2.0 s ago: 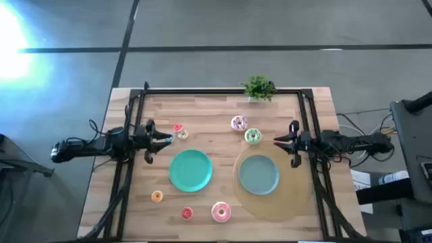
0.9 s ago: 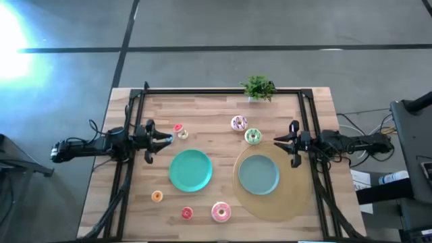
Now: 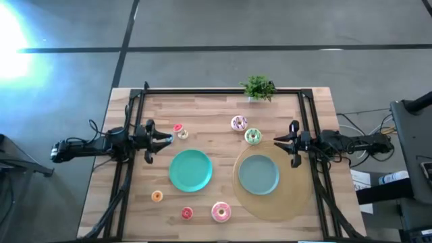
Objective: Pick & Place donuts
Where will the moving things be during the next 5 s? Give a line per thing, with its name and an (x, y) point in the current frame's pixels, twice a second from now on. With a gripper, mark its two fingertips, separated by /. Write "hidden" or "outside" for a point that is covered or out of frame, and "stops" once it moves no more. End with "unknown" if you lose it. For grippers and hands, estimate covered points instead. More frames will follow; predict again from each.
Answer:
green striped donut: (253, 136) (253, 136) (253, 136) (253, 136) (253, 136) (253, 136) (252, 133) (255, 154) (256, 165) stops
robot's right gripper: (274, 143)/(274, 140) (275, 132)/(274, 132) (272, 132)/(272, 132) (263, 131)/(267, 133) (254, 135)/(260, 133) (253, 138)/(259, 134) (253, 132)/(254, 131) (258, 153)/(258, 152) (258, 166)/(259, 164) (256, 160)/(260, 153) (248, 125)/(255, 122)

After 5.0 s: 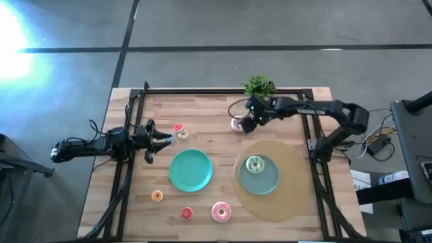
lilac striped donut: (239, 123) (239, 123) (240, 123) (252, 142) (263, 161) (268, 173) (268, 178) stops
robot's left gripper: (172, 138)/(172, 143) (172, 138)/(172, 143) (172, 138)/(172, 143) (172, 138)/(172, 143) (172, 138)/(172, 143) (172, 138)/(172, 143) (172, 138)/(172, 143) (171, 136)/(171, 141) (166, 123)/(165, 123) (171, 136)/(169, 136) (186, 161)/(186, 165)
robot's right gripper: (248, 125)/(255, 122) (238, 124)/(246, 119) (240, 125)/(246, 121) (246, 123)/(247, 122) (268, 155)/(268, 155) (271, 173)/(273, 171) (270, 176)/(275, 170) (266, 165)/(272, 159) (255, 169)/(261, 165) (250, 174)/(255, 168) (260, 171)/(264, 164)

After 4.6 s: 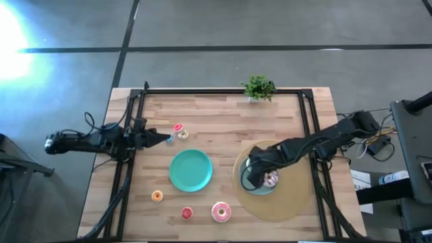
large pink sprinkled donut: (221, 212) (221, 212) (221, 212) (221, 212) (221, 212) (230, 202) (252, 175) (257, 179) (254, 180) stops
robot's left gripper: (172, 137)/(171, 139) (189, 168)/(189, 173) (209, 184)/(211, 191) (221, 201)/(222, 211) (220, 199)/(222, 208) (223, 204)/(224, 205) (251, 168)/(251, 168) (255, 172)/(255, 173) (248, 170)/(250, 176) (215, 152)/(220, 157) (182, 128)/(188, 130)
robot's right gripper: (252, 175)/(257, 168) (261, 166)/(266, 159) (267, 160)/(269, 151) (269, 156)/(272, 147) (271, 156)/(273, 147) (275, 156)/(277, 147) (281, 151)/(283, 143) (279, 152)/(282, 144) stops

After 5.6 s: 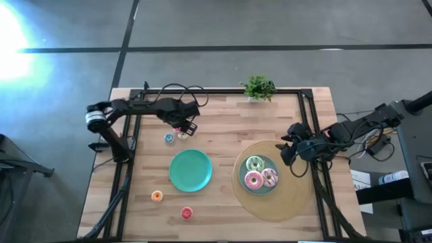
small red-pink donut: (178, 128) hidden hidden hidden hidden (184, 175) stops
robot's left gripper: (179, 123)/(184, 126) (178, 127)/(183, 130) (181, 127)/(181, 127) (188, 153)/(188, 153) (181, 167)/(182, 168) (179, 161)/(183, 165) (183, 134)/(187, 137) (182, 130)/(186, 132) (183, 134)/(186, 136) (191, 133)/(191, 133) (187, 159)/(187, 159)

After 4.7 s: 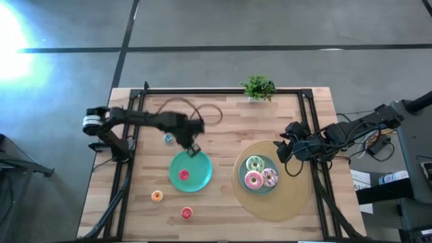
small white donut: hidden hidden hidden hidden (190, 157) (189, 159) (189, 161) (190, 164) (194, 167) stops
robot's left gripper: (190, 145)/(190, 145) (184, 160)/(185, 160) (181, 158)/(184, 162) (181, 157)/(184, 161) (186, 157)/(190, 158) (184, 157)/(188, 158) (186, 158)/(189, 160) (186, 161)/(189, 163) (184, 161)/(187, 164) (189, 164)/(192, 167) (192, 165)/(195, 167)
robot's right gripper: (274, 142)/(280, 136) (274, 142)/(280, 136) (274, 143)/(280, 136) (258, 151)/(260, 146) (228, 157)/(229, 154) (199, 162)/(199, 162) (188, 161)/(188, 161) (192, 165)/(192, 165) (195, 159)/(195, 159) (213, 150)/(213, 150) (221, 152)/(223, 149)

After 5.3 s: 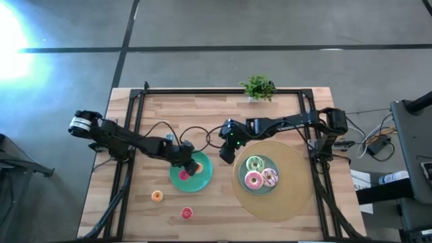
small white donut: (198, 168) (203, 166) (203, 160) (204, 146) (206, 136) (208, 137) (210, 139) (211, 145) (201, 167) (200, 180) (200, 178)
robot's left gripper: (194, 163)/(197, 166) (202, 163)/(203, 164) (203, 158)/(203, 158) (203, 137)/(203, 137) (206, 131)/(206, 131) (207, 133)/(207, 133) (206, 130)/(207, 130) (192, 116)/(195, 119) (182, 118)/(185, 121) stops
robot's right gripper: (220, 152)/(222, 148) (221, 152)/(223, 148) (213, 150)/(213, 144) (211, 138)/(210, 130) (212, 140)/(209, 131) (211, 141)/(209, 134) (212, 139)/(212, 139) (213, 143)/(213, 143) (202, 168)/(202, 168) (199, 179)/(200, 179) (199, 174)/(201, 169)

